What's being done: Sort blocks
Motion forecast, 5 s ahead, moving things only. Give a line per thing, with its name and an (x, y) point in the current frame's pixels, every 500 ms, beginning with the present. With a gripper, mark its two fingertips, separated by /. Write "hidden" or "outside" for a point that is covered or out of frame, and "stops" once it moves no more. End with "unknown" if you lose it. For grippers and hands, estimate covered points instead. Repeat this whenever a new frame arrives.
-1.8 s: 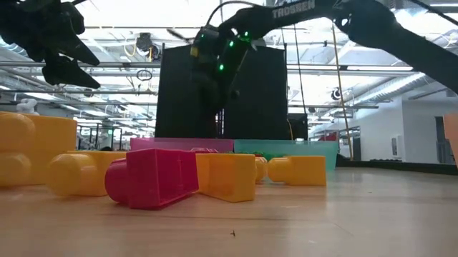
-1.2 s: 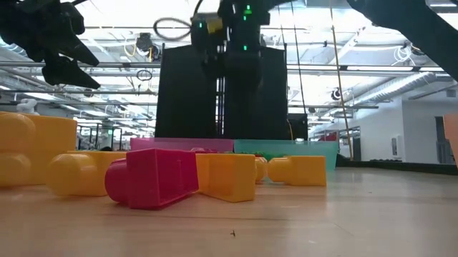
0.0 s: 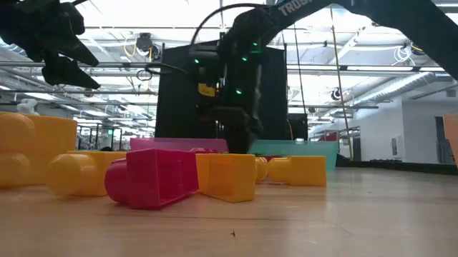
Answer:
small red block: (268, 163) (269, 163) (269, 163) (269, 163) (269, 163) (269, 163) (270, 163) (242, 160) (221, 159) stops
robot's left gripper: (99, 88)/(98, 66) (98, 89)/(96, 66) (95, 94)/(93, 73) stops
robot's right gripper: (233, 162)/(234, 162) (271, 93)/(274, 93) (281, 84)/(296, 94) (258, 141)/(288, 153) (248, 159)/(284, 170) (252, 173)/(289, 182) (267, 179)/(283, 182) (228, 133)/(237, 137) (204, 90)/(208, 94) (204, 120)/(229, 129) (212, 173)/(236, 171)

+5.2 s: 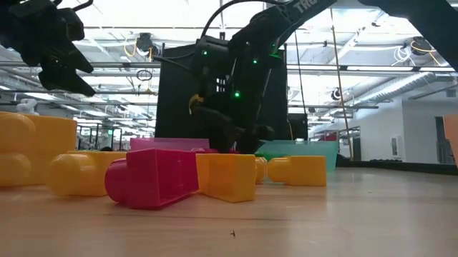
small red block: (222, 159) (204, 135) hidden hidden hidden hidden hidden hidden hidden hidden hidden
green block: hidden (233, 161) (233, 161) (233, 161) (233, 161) (233, 161) hidden hidden (217, 161) (208, 117) (269, 101)
robot's right gripper: (216, 175)/(236, 173) (199, 140)/(207, 142) (203, 100)/(210, 103) (196, 101)/(214, 111) (245, 126)/(254, 127) (250, 160)/(261, 153) (217, 155)/(235, 155) (194, 146)/(220, 147) (208, 170)/(220, 169) (210, 119)/(218, 119) (276, 101)/(281, 99)

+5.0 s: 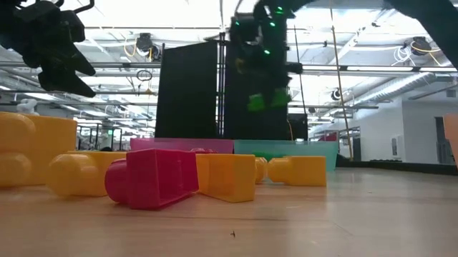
green block: (269, 101) (294, 127) (294, 145) (295, 162) stops
yellow block: (297, 171) (297, 171) (297, 171) (297, 171) (297, 171) (298, 163) (300, 143) (328, 84) hidden hidden hidden
robot's right gripper: (276, 101)/(281, 99) (295, 128)/(302, 127) (264, 96)/(280, 103) (265, 67)/(270, 85) (276, 129)/(286, 143) (280, 180)/(290, 186) (287, 185)/(293, 187) (312, 87)/(317, 99) outside outside outside/(391, 52)

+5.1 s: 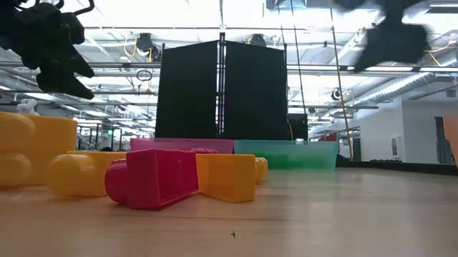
yellow block: (245, 170) (245, 170) (245, 170) (238, 170) (245, 169) (308, 168) (361, 167) (361, 167) (364, 166) (360, 134) hidden
robot's right gripper: (337, 13)/(348, 68) (260, 16)/(268, 52) (232, 100)/(245, 115) (226, 156)/(245, 161) (235, 181)/(261, 185) (294, 128)/(315, 131) (373, 114)/(356, 112) (378, 150)/(351, 142) (374, 182)/(355, 173) (360, 145)/(352, 141) (429, 49)/(411, 77)

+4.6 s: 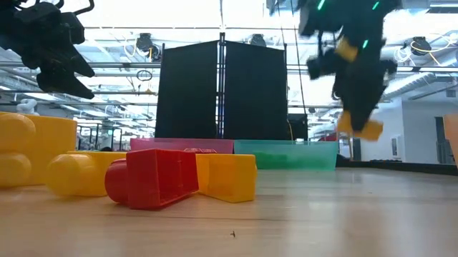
long yellow block: (223, 177) (223, 177) (223, 177) (223, 177) (223, 177) (221, 176) (236, 173) (323, 172) (341, 171) (341, 171) (344, 161)
long red block: (152, 178) (152, 178) (152, 178) (152, 178) (152, 178) (148, 179) (141, 179) stops
robot's right gripper: (357, 128)/(352, 127) outside/(453, 59) outside outside (246, 17)/(236, 50) (215, 165)/(203, 158) (257, 195)/(251, 176) (327, 140)/(338, 132) (296, 123)/(341, 126) (315, 160)/(360, 154) (321, 187)/(356, 179)

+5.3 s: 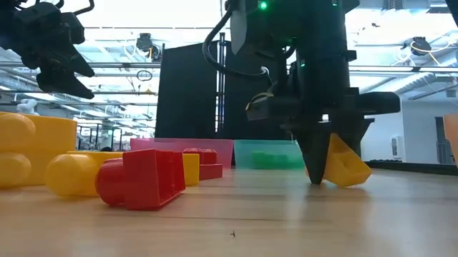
long yellow block: (339, 161) (408, 36) hidden hidden hidden hidden hidden hidden hidden hidden hidden
red studded block: (200, 164) (200, 164) (200, 164) (200, 164) (200, 164) (200, 164) (200, 164) (200, 164) (202, 164) (202, 152) (202, 130)
robot's left gripper: (94, 98)/(94, 77) (94, 98)/(94, 77) (94, 98)/(94, 77) (96, 96)/(93, 78) (114, 72)/(122, 50) (125, 33)/(131, 11) (125, 13)/outside outside outside outside (132, 29)/outside
robot's right gripper: (325, 182)/(340, 179) (368, 55)/(378, 58) outside outside outside/(261, 6) (202, 53)/(221, 68) (211, 72)/(222, 79) (228, 135)/(215, 128) (217, 175)/(206, 163) (221, 159)/(220, 156) (202, 100)/(206, 100)

